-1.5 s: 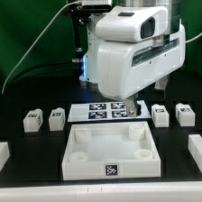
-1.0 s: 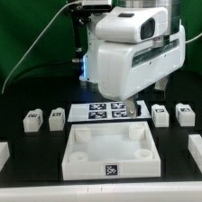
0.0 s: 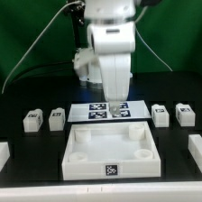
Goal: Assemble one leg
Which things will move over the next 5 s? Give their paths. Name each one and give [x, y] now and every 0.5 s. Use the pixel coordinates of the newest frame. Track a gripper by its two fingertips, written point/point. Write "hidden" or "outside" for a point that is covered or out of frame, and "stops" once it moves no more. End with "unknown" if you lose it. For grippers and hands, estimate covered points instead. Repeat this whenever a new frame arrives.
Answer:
white square tabletop: [111, 150] [111, 150] [111, 150] [112, 151] [116, 152] [130, 158] [142, 161] [153, 164] stops
gripper: [117, 109]/[115, 96] [111, 135]/[109, 120] [107, 134]/[106, 125] [106, 130]/[106, 128] [106, 130]/[106, 128] [127, 135]/[127, 134] [144, 140]/[143, 138] [143, 140]/[143, 138] [144, 148]/[141, 131] [143, 149]/[140, 131] [145, 133]/[147, 118]

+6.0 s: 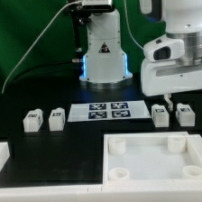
white table leg with tags: [185, 115] [185, 115] [186, 115] [186, 115] [187, 115] [189, 115] [189, 115] [189, 109] [175, 82] [176, 88] [193, 82]
gripper: [176, 111]/outside [174, 110]/outside [177, 104]/outside [177, 111]/outside [176, 116]/outside [184, 115]/[196, 114] [184, 115]/[196, 114] [182, 107]/[196, 104] [168, 82]/[183, 79] [167, 81]/[184, 78] [181, 72]/[200, 68]

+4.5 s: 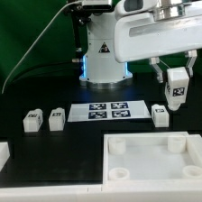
white table leg with tags: [176, 88] [193, 82] [193, 108] [195, 125] [194, 137] [193, 145] [193, 151] [192, 150] [191, 150] stops
gripper: [167, 81]/[184, 78] [181, 72]/[200, 68] [180, 92]/[197, 89] [186, 117]/outside [183, 125]/outside [184, 132]/outside [182, 140]/[200, 137] [182, 139]/[200, 136] [172, 140]/outside [171, 146]/outside [170, 136]/outside

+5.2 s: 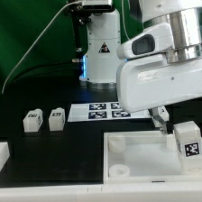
white table leg with tags: [190, 150] [190, 150] [190, 150] [191, 150] [192, 152] [193, 153] stops
gripper: [173, 132]/outside [179, 139]/outside [175, 146]/outside [183, 144]/[200, 140] [185, 144]/outside [194, 143]/outside [187, 140]/outside [178, 144]/outside [181, 148]/outside [187, 145]/outside [187, 144]/outside

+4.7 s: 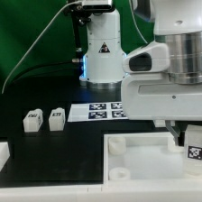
gripper: [186, 145]/outside [188, 144]/[199, 151] [186, 143]/outside [177, 143]/outside [174, 151]/outside [185, 147]/outside [188, 143]/outside [193, 142]/[199, 153] [183, 143]/outside [172, 149]/outside [181, 148]/outside

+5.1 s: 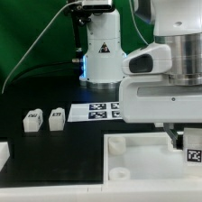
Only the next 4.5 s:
white square tabletop: [153, 164] [153, 164] [153, 164] [153, 164] [153, 164] [153, 164] [152, 164] [151, 164] [149, 164] [148, 164]
white table leg with tags: [195, 154] [193, 155] [194, 155] [194, 155] [194, 155] [193, 155] [191, 155] [190, 155] [189, 155] [188, 156]
gripper: [181, 148]/outside [183, 146]/[200, 152] [188, 144]/[195, 153] [179, 141]/outside [171, 146]/outside [166, 150]/outside [181, 148]/[200, 151] [195, 145]/[199, 155] [194, 145]/[191, 155] [195, 140]/[190, 160]

